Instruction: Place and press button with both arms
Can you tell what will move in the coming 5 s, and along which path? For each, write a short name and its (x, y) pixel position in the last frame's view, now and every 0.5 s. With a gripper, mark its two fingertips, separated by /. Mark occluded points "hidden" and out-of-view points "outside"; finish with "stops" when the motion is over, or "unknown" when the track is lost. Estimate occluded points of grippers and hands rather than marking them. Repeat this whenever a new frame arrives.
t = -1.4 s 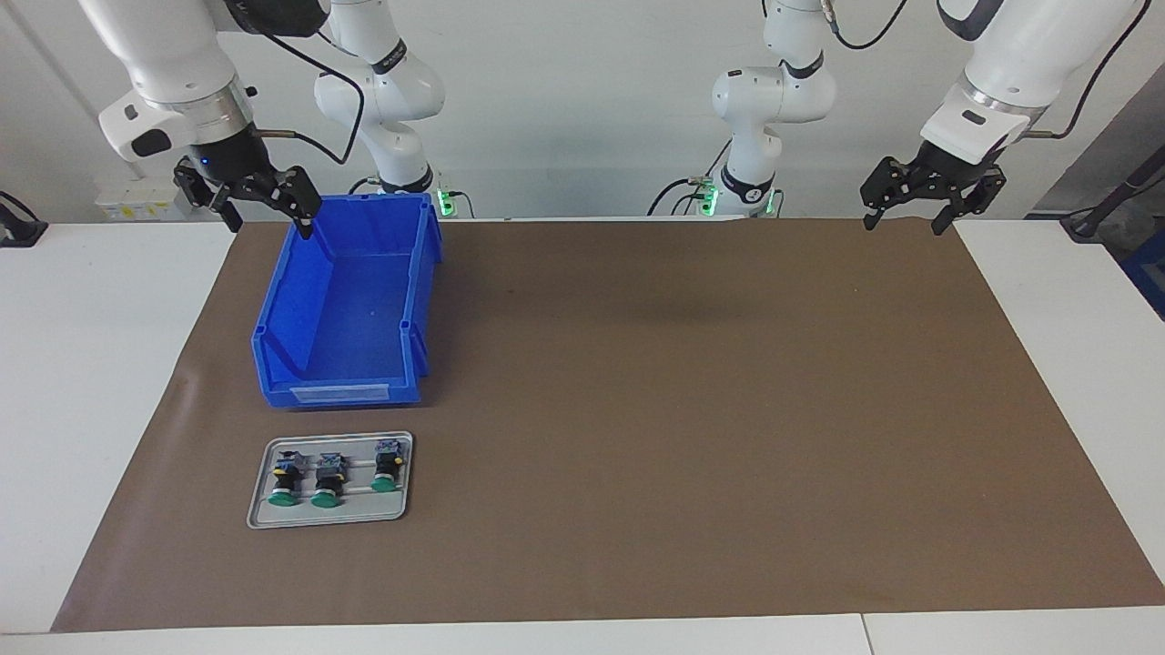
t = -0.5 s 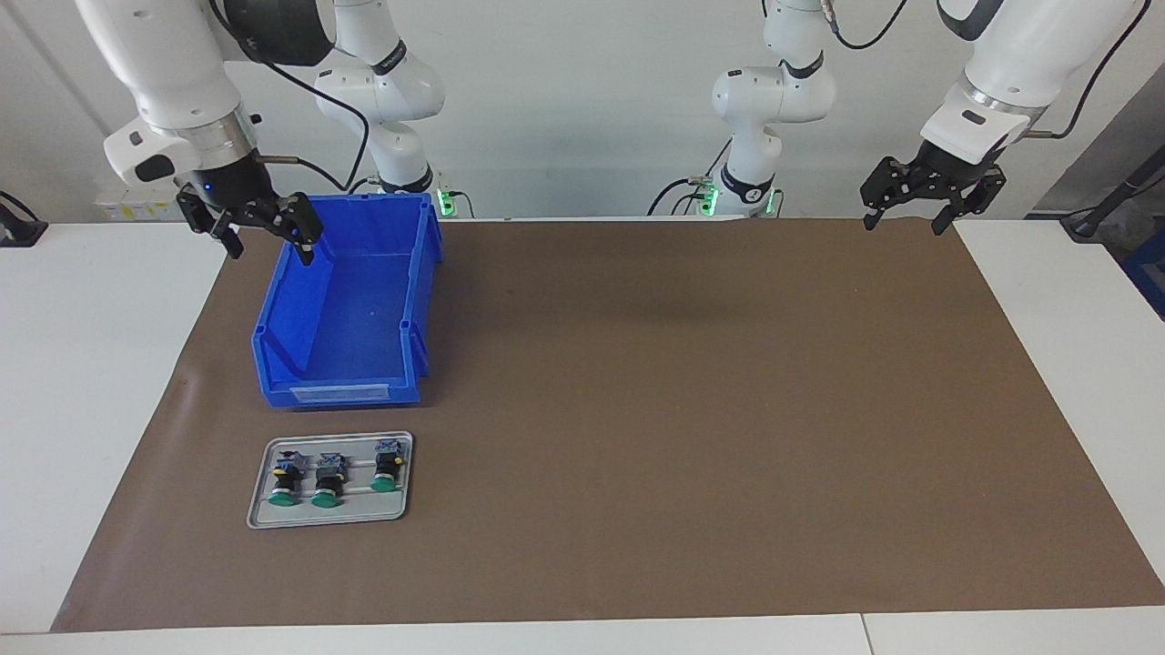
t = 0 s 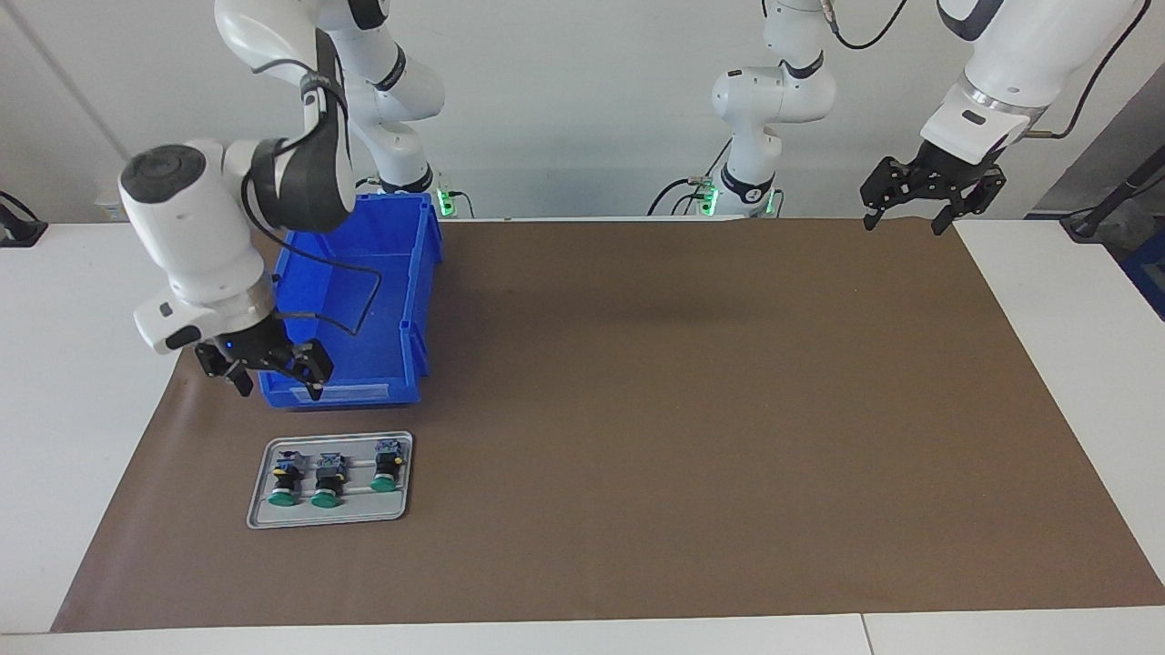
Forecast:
green-capped push button: (328, 480) (328, 480) (328, 480) (326, 478) (321, 471) (340, 456) (465, 423) (576, 391) (625, 380) (634, 381) (637, 382)
robot's left gripper: (873, 224)/(937, 228) (873, 224)/(937, 228) (873, 224)/(937, 228) (873, 224)/(937, 228) (873, 224)/(937, 228) (873, 224)/(937, 228) (873, 224)/(937, 228) (873, 224)/(936, 228) (869, 224)/(934, 230) (874, 225)/(943, 240) (863, 230)/(928, 260)
robot's right gripper: (251, 396)/(316, 400) (286, 467)/(347, 463) (303, 485)/(360, 478) (312, 484)/(357, 477) (322, 474)/(346, 473) (344, 449)/(365, 458) (469, 417)/(484, 433) (584, 384)/(593, 401) (635, 382)/(637, 399) (641, 380)/(643, 396) (638, 372)/(644, 400)

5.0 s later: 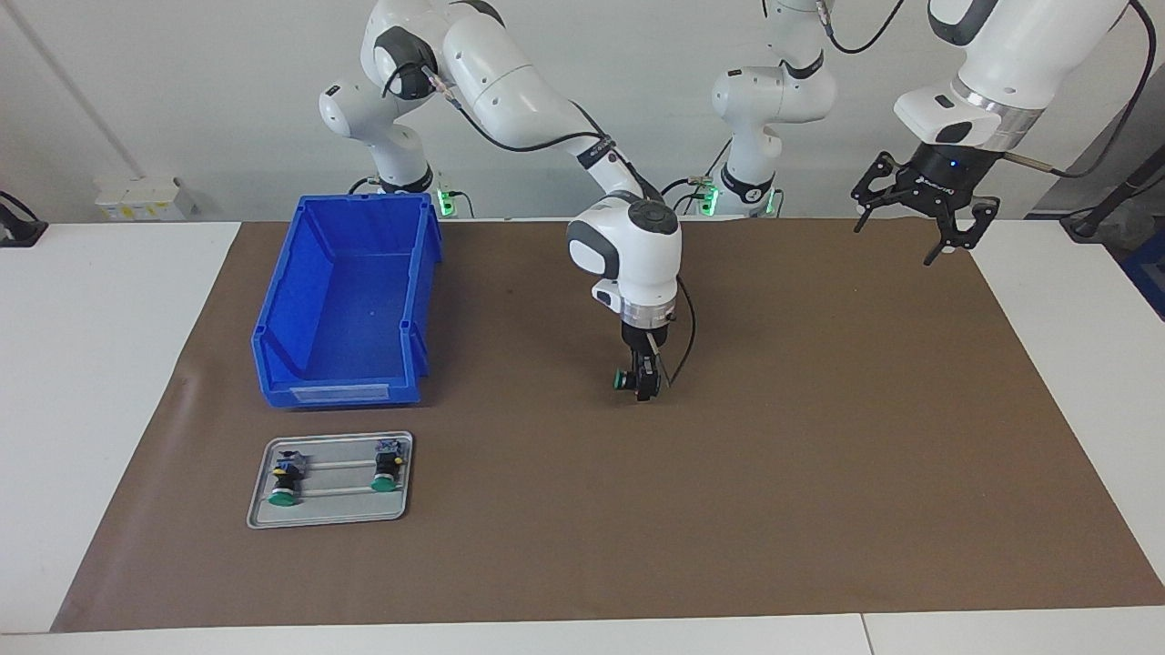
green-capped push button: (637, 382) (637, 382) (637, 382) (637, 382) (637, 382) (637, 382) (640, 382) (660, 386) (680, 389) (686, 389) (690, 381)
robot's left gripper: (863, 230)/(928, 259) (835, 253)/(884, 295) (742, 306)/(768, 355) (649, 340)/(662, 385) (620, 360)/(631, 403) (615, 358)/(625, 399) (619, 375)/(624, 393) (631, 384)/(641, 401) (664, 384)/(676, 403) (673, 389)/(686, 407) (677, 372)/(688, 390)
robot's right gripper: (638, 372)/(644, 400) (599, 354)/(620, 389) (473, 343)/(511, 376) (325, 308)/(380, 330) (247, 250)/(310, 264) (248, 228)/(312, 241) (249, 229)/(313, 241) (249, 228)/(313, 241) (249, 228)/(313, 240) (218, 231)/(285, 238) (235, 231)/(301, 239)

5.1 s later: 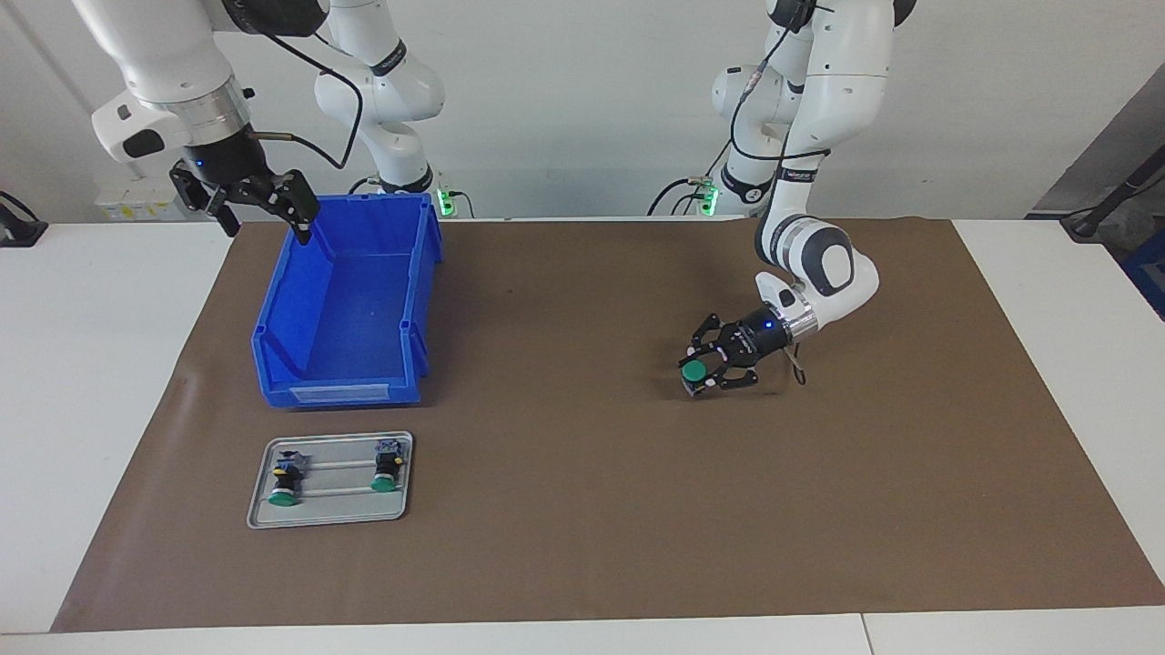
robot's left gripper: (681, 369)/(692, 387) (685, 360)/(698, 381) (697, 363)/(711, 384) (714, 362)/(727, 382) (719, 363)/(732, 377) (713, 366)/(725, 378) (720, 371)/(730, 380) (723, 372)/(724, 373) (729, 372)/(730, 373) (709, 372)/(709, 372) (698, 375)/(698, 375)

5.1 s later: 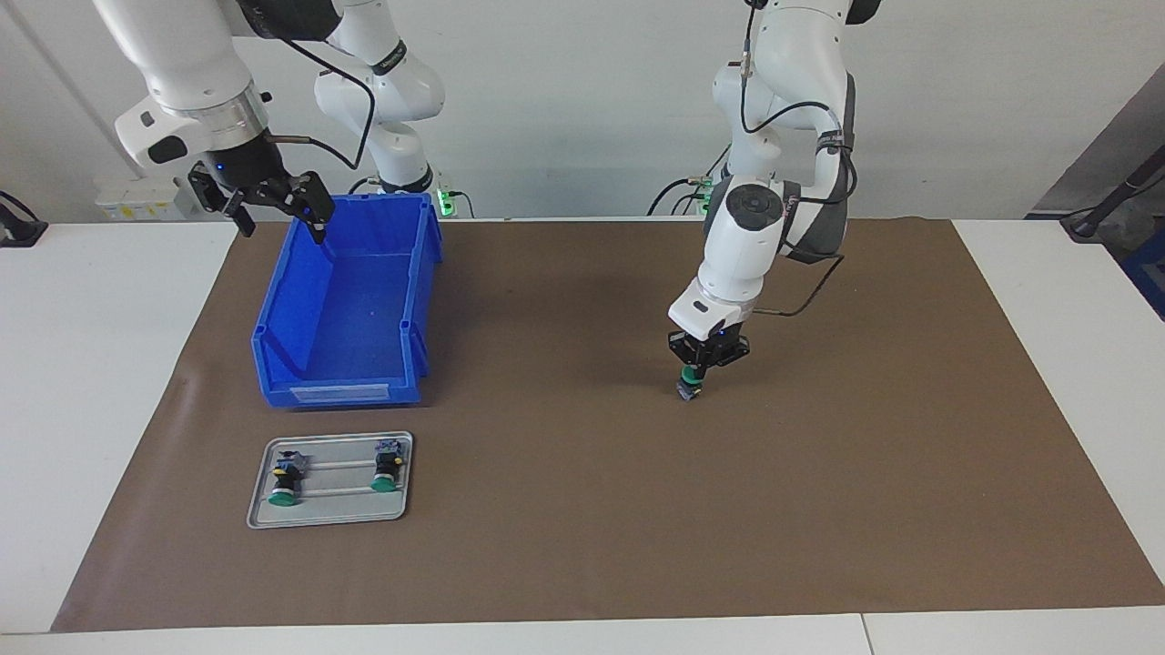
robot's left gripper: (698, 376)/(698, 376) (702, 374)/(703, 374) (758, 355)/(777, 357) (820, 326)/(877, 329) (890, 273)/(951, 273) (894, 246)/(955, 246) stops
robot's right gripper: (252, 231)/(318, 238) (252, 231)/(318, 238) (273, 242)/(337, 249) (392, 273)/(455, 274) (556, 324)/(613, 321) (651, 346)/(702, 334) (669, 379)/(714, 360) (667, 387)/(707, 364) (672, 388)/(703, 369) (686, 384)/(700, 374) (688, 382)/(700, 374)

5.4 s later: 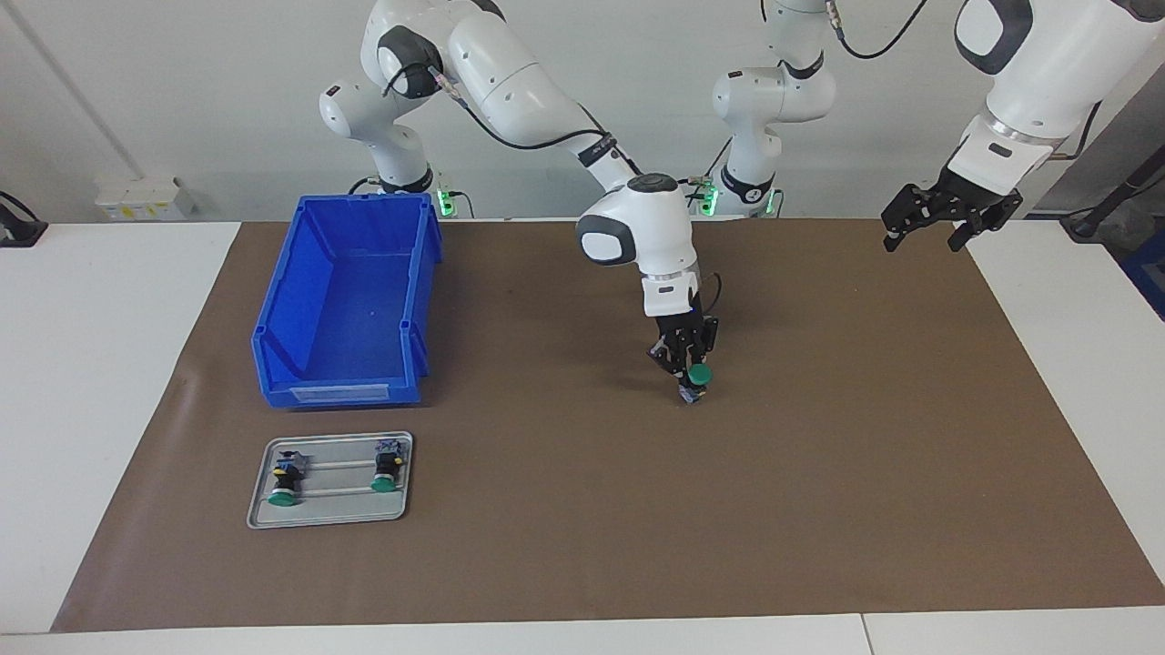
green-capped push button: (694, 384) (573, 373) (453, 363) (356, 353) (345, 345) (345, 342) (353, 342) stops
robot's right gripper: (687, 386)/(699, 378) (614, 383)/(632, 377) (463, 366)/(483, 362) (336, 348)/(357, 344) (332, 333)/(350, 329) (346, 341)/(363, 337) (344, 338)/(366, 333) (324, 330)/(375, 321) (290, 308)/(347, 308) (233, 254)/(297, 259) (220, 261)/(284, 268)

